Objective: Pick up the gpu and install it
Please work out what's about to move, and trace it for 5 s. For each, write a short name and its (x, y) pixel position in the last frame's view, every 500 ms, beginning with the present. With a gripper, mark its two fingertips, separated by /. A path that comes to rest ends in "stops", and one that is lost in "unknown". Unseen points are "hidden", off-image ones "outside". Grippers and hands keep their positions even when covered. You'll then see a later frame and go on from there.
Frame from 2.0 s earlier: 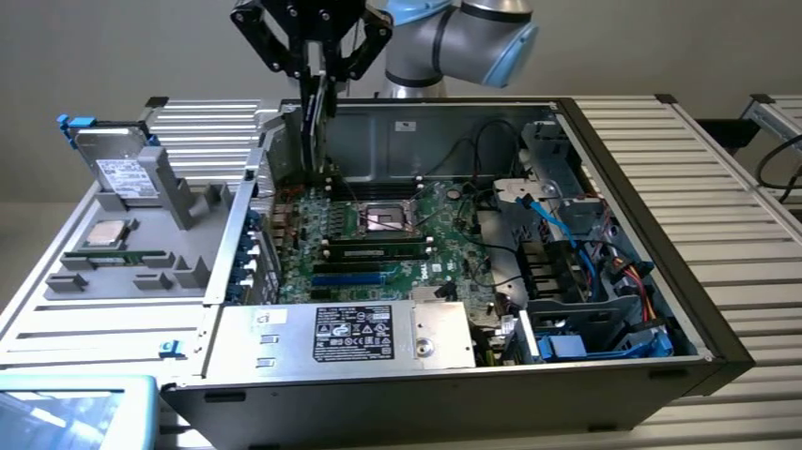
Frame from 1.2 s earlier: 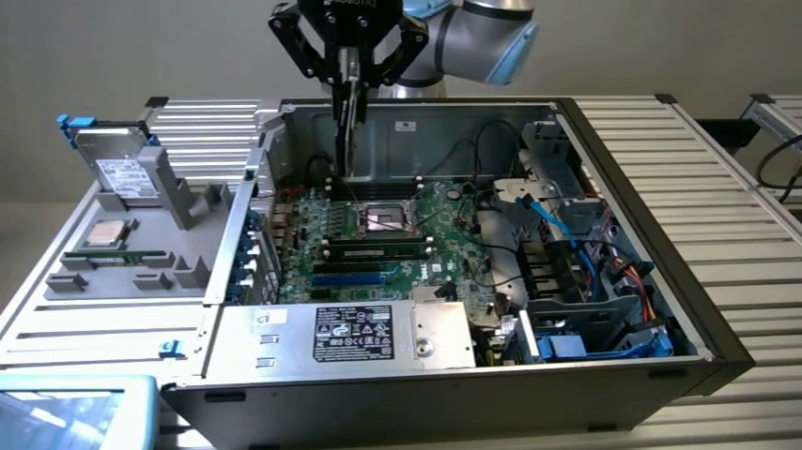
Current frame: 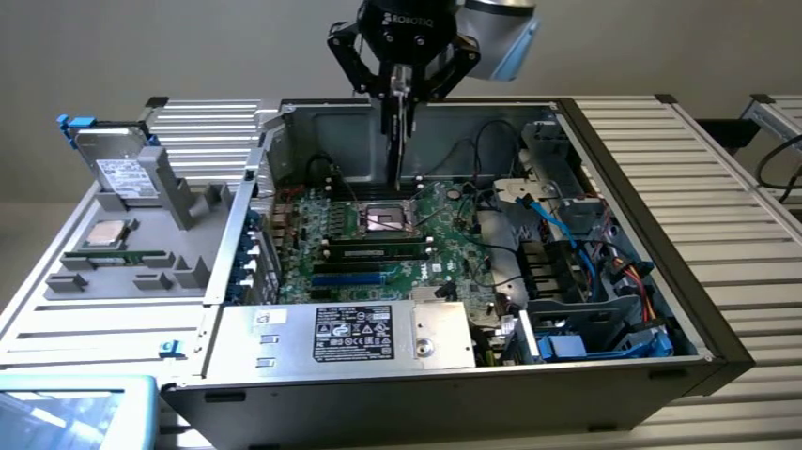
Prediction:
graphics card: (397, 135) (410, 140) (418, 145) (420, 148) (422, 152) (423, 155) stops
gripper: (405, 128)/(387, 127) (419, 135)/(401, 133) (427, 142)/(409, 140) (430, 148)/(413, 147) (433, 154)/(415, 153) stops

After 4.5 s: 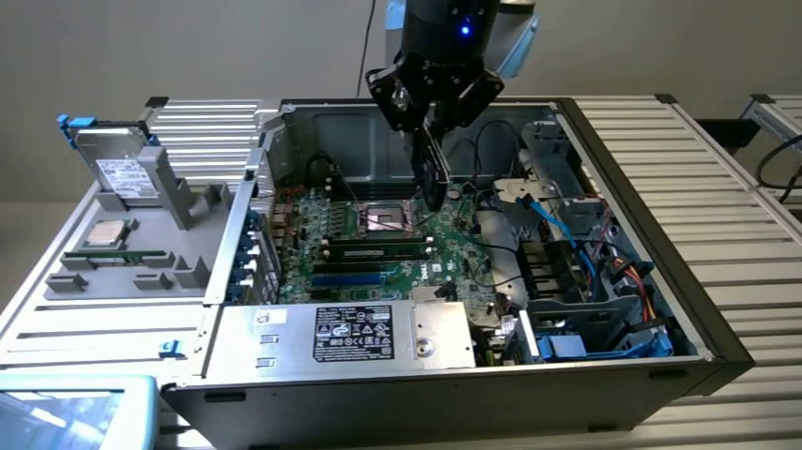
gripper: (430, 153)/(413, 154) (428, 152)/(412, 154) (427, 151)/(412, 155) (426, 152)/(411, 156) (425, 152)/(411, 157) (424, 153)/(411, 158) (424, 153)/(412, 160) (423, 154)/(413, 161) (425, 155)/(416, 163) (430, 155)/(422, 164) (431, 156)/(425, 165)

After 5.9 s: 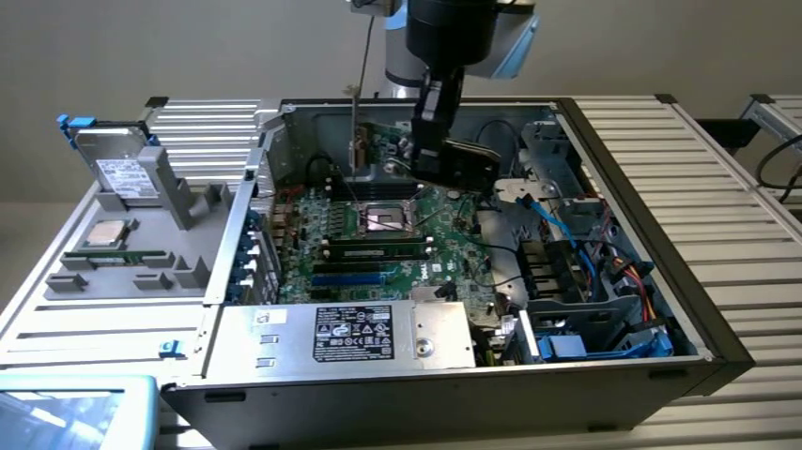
graphics card: (426, 157) (427, 159) (429, 160) (432, 163) (431, 164) (426, 165) (422, 166) (417, 167) (407, 169) (396, 171) (391, 173)
gripper: (434, 157)/(430, 167) (436, 158)/(434, 168) (439, 159)/(438, 169) (441, 162)/(441, 173) (442, 163)/(443, 174) (441, 163)/(442, 174) (437, 163)/(438, 174) (427, 165)/(428, 175) (412, 169)/(412, 179) (407, 170)/(407, 180) (402, 170)/(402, 180)

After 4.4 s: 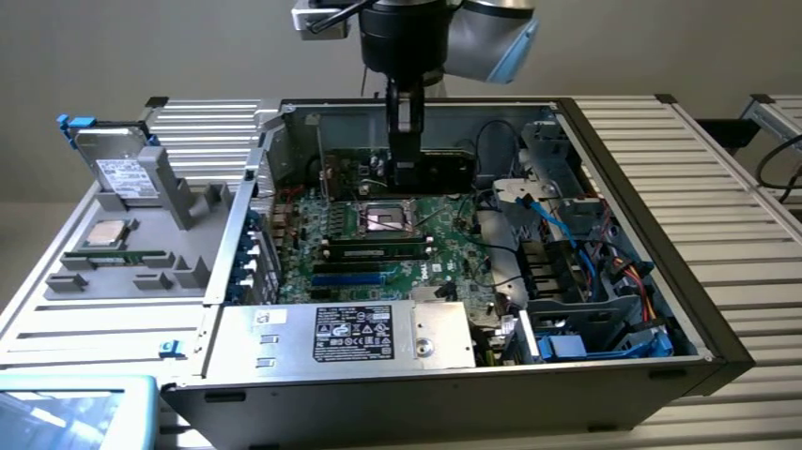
graphics card: (397, 171) (392, 172) (387, 173) (382, 174) (375, 176) (366, 177) (357, 179) (351, 183) (347, 187) (346, 193) (346, 199)
gripper: (407, 170)/(407, 180) (404, 170)/(403, 180) (398, 171)/(398, 182) (392, 173)/(393, 183) (386, 174)/(386, 185) (377, 177)/(377, 188) (366, 179)/(366, 190) (362, 182)/(361, 193) (357, 185)/(357, 196) (357, 191)/(357, 202) (357, 198)/(357, 209)

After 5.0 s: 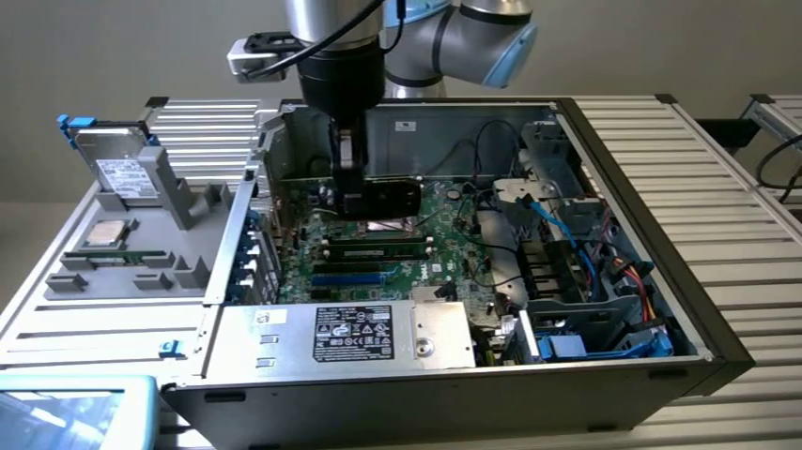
graphics card: (346, 199) (345, 205) (344, 213) (343, 221) (343, 228) (342, 235) (342, 240) (341, 244) stops
gripper: (357, 198)/(357, 209) (356, 204)/(356, 215) (356, 213)/(356, 224) (356, 221)/(356, 233) (355, 227)/(356, 239) (355, 233)/(355, 245) (355, 238)/(355, 250) (355, 242)/(355, 254) stops

